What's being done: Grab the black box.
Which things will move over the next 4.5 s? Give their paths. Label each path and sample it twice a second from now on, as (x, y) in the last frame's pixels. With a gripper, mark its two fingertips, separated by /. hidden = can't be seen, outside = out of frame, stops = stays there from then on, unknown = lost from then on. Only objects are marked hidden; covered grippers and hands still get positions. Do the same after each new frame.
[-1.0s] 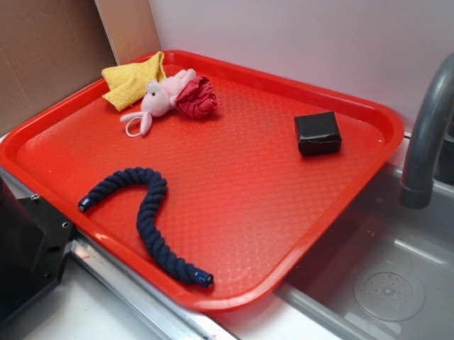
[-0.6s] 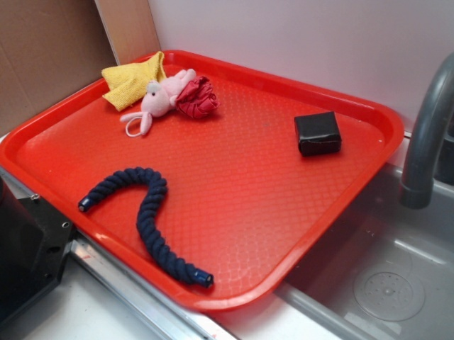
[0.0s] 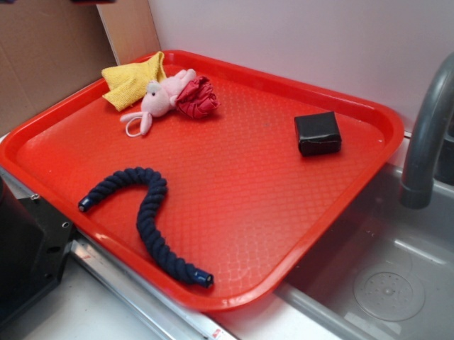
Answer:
black box: (318, 134) (318, 134) (318, 134) (318, 134) (318, 134) (318, 134) (320, 133) (315, 129) (282, 106) (211, 44)
robot's right gripper: (28, 9)/(105, 9) (122, 35)/(198, 23) (203, 66)/(268, 48) (264, 100)/(326, 89) (282, 128)/(342, 123) (293, 136)/(352, 130) (293, 139)/(352, 134) (297, 148)/(352, 143) (255, 114)/(311, 116) (175, 48)/(233, 52)

